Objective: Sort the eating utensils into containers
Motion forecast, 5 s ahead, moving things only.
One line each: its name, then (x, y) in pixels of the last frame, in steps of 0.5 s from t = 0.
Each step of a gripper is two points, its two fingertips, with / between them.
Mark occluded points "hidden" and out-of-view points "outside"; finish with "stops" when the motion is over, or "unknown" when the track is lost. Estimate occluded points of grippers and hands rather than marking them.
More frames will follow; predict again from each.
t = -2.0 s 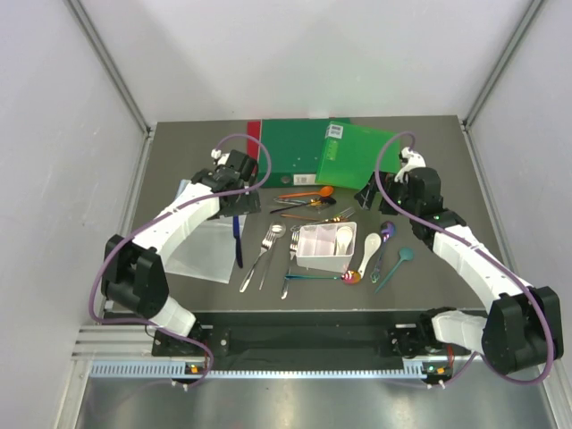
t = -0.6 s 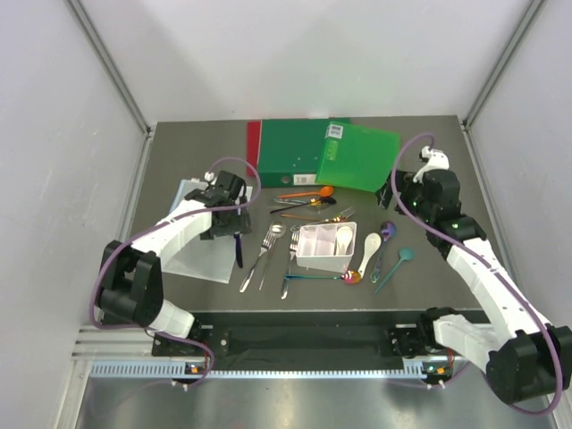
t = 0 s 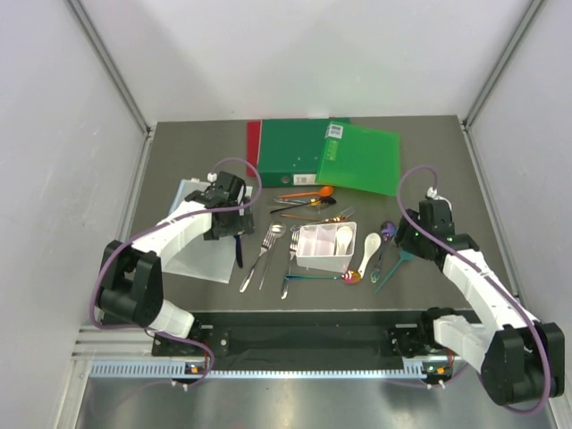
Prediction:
teal plastic spoon: (395, 269) (395, 269) (395, 269) (394, 268) (393, 265) (396, 262) (388, 235) (373, 214) (355, 208) (344, 212) (343, 223)
robot's right gripper: (393, 240)/(409, 247) (393, 256)/(410, 266) (396, 258)/(408, 267) (399, 255)/(404, 259) (398, 255)/(399, 256) (409, 252)/(409, 253) (398, 212)/(399, 212) (370, 190)/(371, 190) (350, 175)/(350, 175) (343, 200)/(343, 200) (343, 211)/(344, 210)

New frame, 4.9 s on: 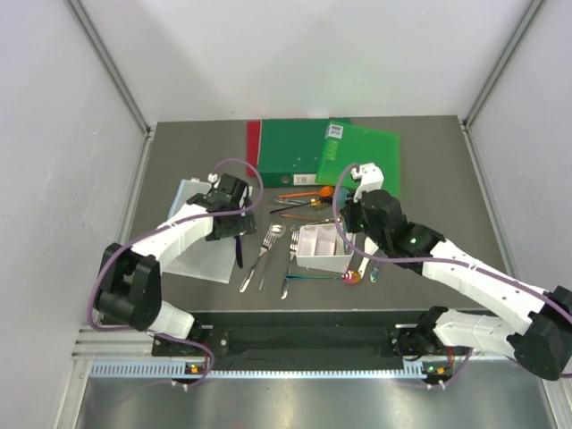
purple metallic spoon: (382, 251) (382, 251) (382, 251) (382, 251) (382, 251) (382, 251) (384, 250) (387, 248) (384, 238) (372, 218) (356, 201)
robot's right gripper: (343, 209)/(344, 209) (340, 221)/(347, 220) (362, 217)/(381, 216) (386, 232)/(400, 235) (383, 235)/(394, 237) (383, 239)/(393, 242) (385, 238)/(391, 241) (387, 237)/(388, 237) (392, 231)/(393, 231) (384, 201)/(385, 201) (353, 188)/(354, 188)

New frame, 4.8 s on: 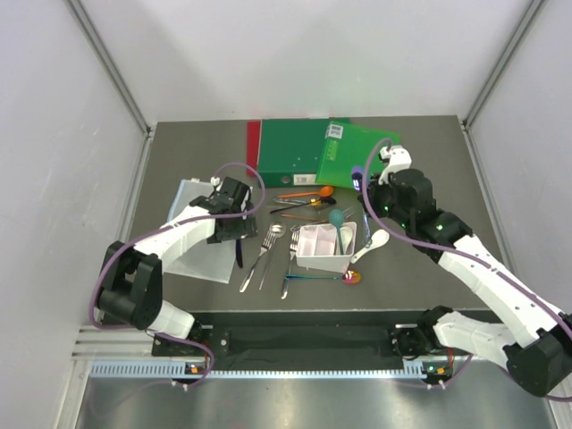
purple metallic spoon: (363, 206) (345, 193) (342, 209) (341, 220) (339, 225) stops
robot's right gripper: (361, 196)/(362, 195) (342, 183)/(343, 183) (336, 203)/(337, 203) (339, 215)/(340, 215) (340, 222)/(347, 220) (372, 209)/(387, 210) (375, 227)/(389, 234) (374, 242)/(388, 250) (366, 240)/(379, 248) (367, 238)/(373, 243) (364, 238)/(364, 238)

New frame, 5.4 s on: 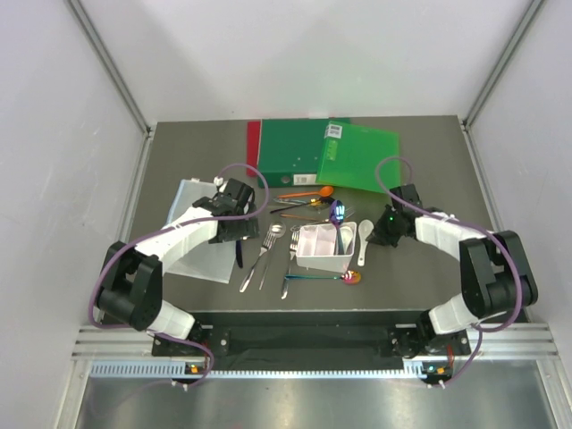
white ceramic spoon: (365, 242) (376, 241) (380, 232) (382, 222) (381, 209) (368, 214) (355, 220) (343, 226) (344, 231) (344, 240) (345, 240)
robot's right gripper: (369, 240)/(369, 240) (383, 235)/(383, 235) (385, 235)/(385, 235) (388, 217)/(388, 217) (386, 203)/(386, 203) (358, 203)/(358, 203) (347, 210)/(347, 210) (347, 219)/(347, 219) (349, 221)/(350, 221) (349, 224)/(353, 224) (361, 217)/(375, 219)

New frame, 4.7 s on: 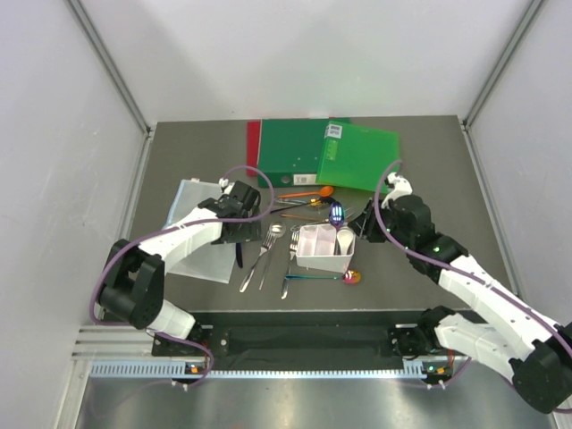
long rainbow metallic spoon: (324, 277) (324, 277) (324, 277) (324, 277) (324, 277) (324, 277) (324, 277) (326, 276) (328, 274) (339, 268) (348, 258)
robot's left gripper: (224, 241)/(253, 238) (224, 239)/(253, 237) (225, 232)/(254, 229) stops
robot's right gripper: (349, 223)/(357, 223) (372, 213)/(388, 216) (391, 221)/(406, 227) (378, 256)/(393, 262) (369, 272)/(383, 280) (365, 274)/(377, 285) (357, 278)/(368, 286) (351, 274)/(358, 280) (360, 276)/(360, 276) (373, 261)/(373, 261) (381, 246)/(381, 246)

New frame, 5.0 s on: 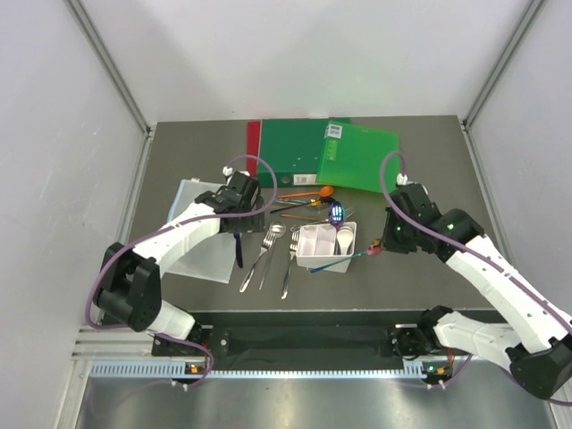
long rainbow metallic spoon: (349, 257) (360, 232) (372, 224) (369, 223) (363, 223) (355, 225) (352, 227) (349, 228) stops
robot's right gripper: (382, 245)/(382, 245) (394, 216)/(394, 216) (403, 198)/(403, 198) (401, 197)/(402, 197) (391, 195)/(392, 195) (370, 200)/(370, 200) (361, 205)/(362, 205) (352, 209)/(354, 208) (347, 214)/(352, 212) stops

